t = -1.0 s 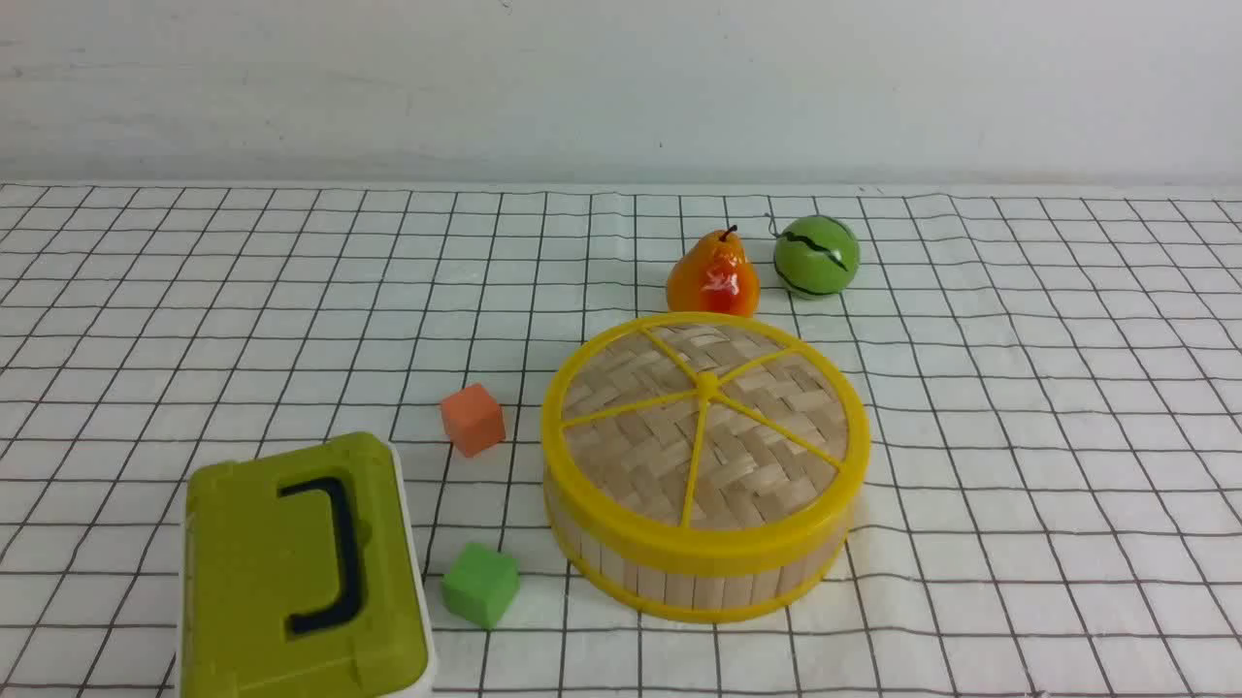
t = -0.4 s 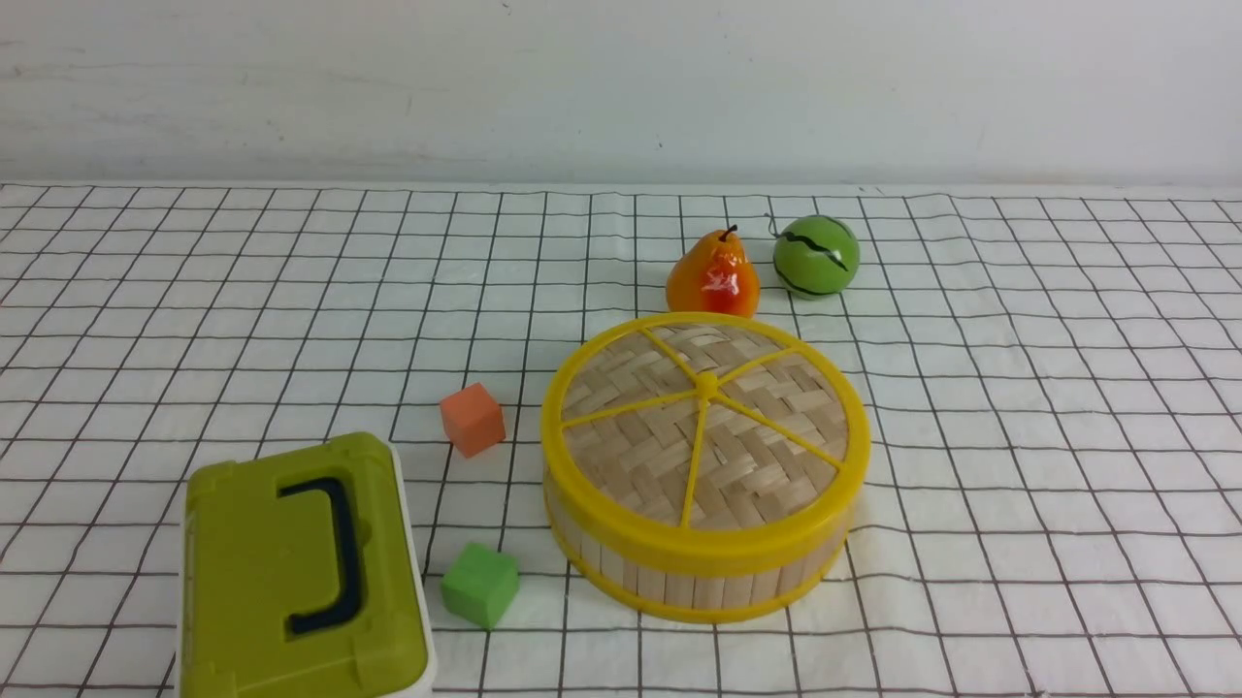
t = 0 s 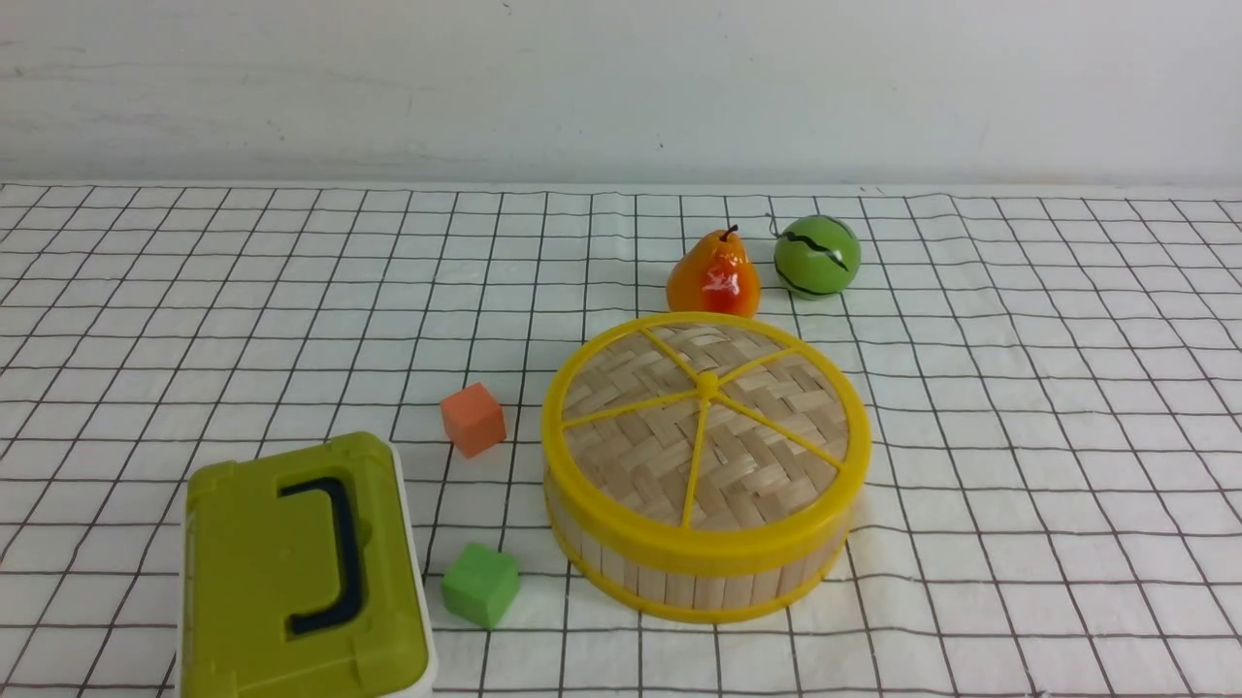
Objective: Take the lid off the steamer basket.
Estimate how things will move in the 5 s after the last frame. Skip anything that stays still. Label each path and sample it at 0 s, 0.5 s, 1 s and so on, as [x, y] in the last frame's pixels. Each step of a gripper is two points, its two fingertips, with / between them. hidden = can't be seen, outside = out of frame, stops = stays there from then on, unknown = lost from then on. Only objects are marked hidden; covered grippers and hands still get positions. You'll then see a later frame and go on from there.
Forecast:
yellow-rimmed woven steamer lid: [704, 432] [704, 432] [704, 432] [704, 432] [704, 432] [747, 410] [853, 355] [959, 299] [1044, 376] [1081, 487] [1054, 493]
black robot gripper: outside outside outside outside [970, 389]/[1029, 416] [807, 342]/[828, 355] [884, 291]/[905, 301] [961, 240]/[982, 247] [1036, 327]/[1058, 330] [1096, 418]/[1117, 421] [1130, 335]/[1142, 348]

